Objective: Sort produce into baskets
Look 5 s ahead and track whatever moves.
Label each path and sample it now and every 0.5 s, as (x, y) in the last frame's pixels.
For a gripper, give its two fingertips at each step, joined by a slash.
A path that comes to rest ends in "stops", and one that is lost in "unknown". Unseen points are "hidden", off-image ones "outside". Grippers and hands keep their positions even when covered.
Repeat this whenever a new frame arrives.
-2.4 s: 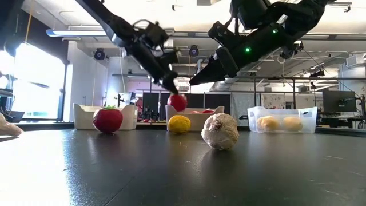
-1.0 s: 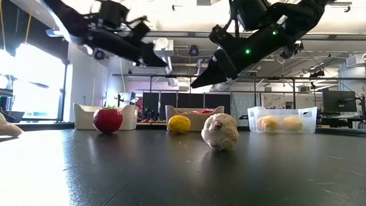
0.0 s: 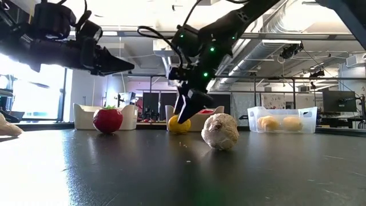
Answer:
yellow lemon: (179, 124) (184, 123) (219, 93) (252, 95) (281, 106) (293, 115) (290, 116) (290, 121) stops
left gripper: (134, 66)/(131, 68) (134, 69)/(130, 71) (133, 73)/(130, 74) (133, 73)/(130, 74) (134, 72)/(130, 74) (134, 72)/(130, 74) (134, 73)/(130, 74) (134, 74)/(130, 75) (121, 71)/(116, 73) (100, 66)/(91, 68) (79, 61)/(66, 63)
right gripper: (179, 123)/(174, 113) (182, 127)/(182, 117) (218, 97)/(219, 89) (249, 98)/(252, 92) (276, 109)/(282, 103) (284, 118)/(294, 113) (279, 116)/(289, 111) (269, 99)/(274, 96) (256, 91)/(258, 87) (240, 87)/(241, 84) (225, 84)/(224, 81)

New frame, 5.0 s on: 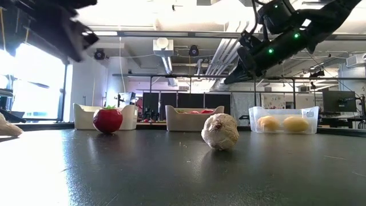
pale garlic bulb: (5, 126) (5, 126) (5, 126) (5, 126) (6, 125) (10, 117) (47, 101) (86, 95) (92, 107) hidden hidden
left gripper: (79, 61)/(66, 63) (51, 78)/(43, 78) (23, 95)/(20, 93) (0, 110)/(1, 107) (0, 119)/(3, 114) (0, 113)/(8, 109) (39, 97)/(46, 94) (81, 92)/(86, 91) (91, 107)/(95, 105) (109, 93)/(109, 92) (127, 79)/(123, 80)
right gripper: (225, 84)/(224, 81) (225, 87)/(224, 84) (225, 90)/(224, 87) (226, 93)/(224, 90) (227, 94)/(224, 91) (227, 94)/(225, 92) (227, 95)/(225, 92) (227, 95)/(225, 92) (228, 96)/(226, 93) (231, 100)/(229, 97) (235, 104)/(232, 101)

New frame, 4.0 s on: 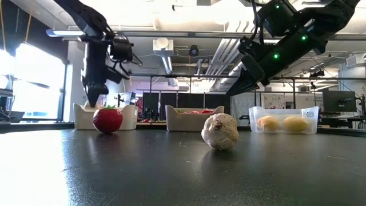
yellow lemon: hidden hidden hidden hidden hidden hidden hidden hidden (278, 102) (273, 98) (281, 115)
left gripper: (91, 107)/(95, 105) (109, 93)/(109, 92) (127, 79)/(123, 80) (136, 63)/(131, 65) (134, 51)/(131, 55) (134, 50)/(130, 53) (134, 50)/(131, 53) (135, 51)/(131, 54) (135, 54)/(131, 57) (134, 68)/(131, 70) (132, 75)/(129, 76)
right gripper: (228, 96)/(226, 93) (231, 100)/(229, 97) (235, 104)/(232, 101) (253, 106)/(250, 100) (278, 106)/(273, 96) outside (365, 144)/(365, 136) (348, 130)/(349, 122) (276, 101)/(280, 96) (270, 99)/(276, 94) (276, 111)/(285, 108)

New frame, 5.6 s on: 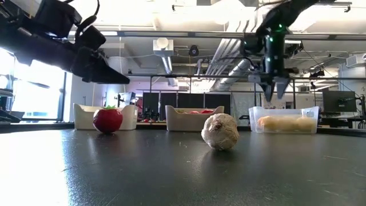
round garlic bulb: (220, 132) (220, 132) (220, 132) (220, 132) (221, 131) (218, 129) (195, 111) (183, 68) (170, 26) (163, 0) hidden
left gripper: (130, 81)/(127, 82) (128, 90)/(124, 91) (133, 81)/(129, 82) (132, 80)/(129, 82) (133, 80)/(129, 81) (133, 79)/(129, 81) (134, 74)/(131, 76) (142, 48)/(140, 52) (151, 23)/(149, 29) (160, 4)/(159, 11) (168, 0)/(166, 5)
right gripper: (268, 102)/(280, 99) (226, 95)/(230, 92) (225, 87)/(221, 84) (212, 100)/(206, 96) (225, 124)/(211, 119) (222, 125)/(211, 118) (195, 109)/(191, 105) (184, 67)/(180, 64) (173, 25)/(169, 24) (165, 0)/(162, 0) (164, 0)/(161, 0)

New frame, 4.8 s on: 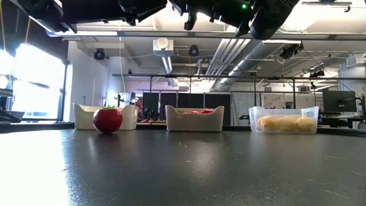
round garlic bulb: hidden hidden hidden hidden (154, 32) (143, 58) (120, 86) (118, 94) hidden hidden hidden
left gripper: (168, 0)/(166, 6) (168, 0)/(167, 3) (166, 14)/(165, 17) (164, 29)/(163, 31) (161, 45)/(159, 47) (147, 69)/(144, 70) (119, 95)/(115, 95) (119, 102)/(115, 102) (121, 92)/(117, 93) (123, 83)/(119, 84) (125, 75)/(121, 76)
right gripper: (164, 0)/(161, 0) (163, 0)/(160, 0) (162, 0)/(162, 3) (160, 0)/(163, 7) (160, 5)/(166, 13) (165, 28)/(171, 32) (168, 49)/(173, 51) (163, 51)/(170, 53) (143, 64)/(154, 66) (123, 76)/(137, 78) (101, 92)/(120, 94)

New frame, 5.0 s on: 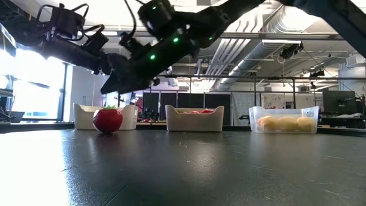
red tomato with green stem: (108, 120) (108, 120) (106, 120) (114, 119) (165, 82) (179, 103) (178, 102) (180, 109) (180, 113) (182, 117) (182, 118)
right gripper: (101, 92)/(120, 94) (98, 105)/(117, 105) (94, 116)/(112, 113) (102, 116)/(119, 111) (157, 81)/(169, 77) (170, 102)/(184, 98) (170, 101)/(184, 96) (172, 102)/(185, 101) (177, 104)/(185, 102) (181, 112)/(185, 109) (166, 98)/(171, 96)

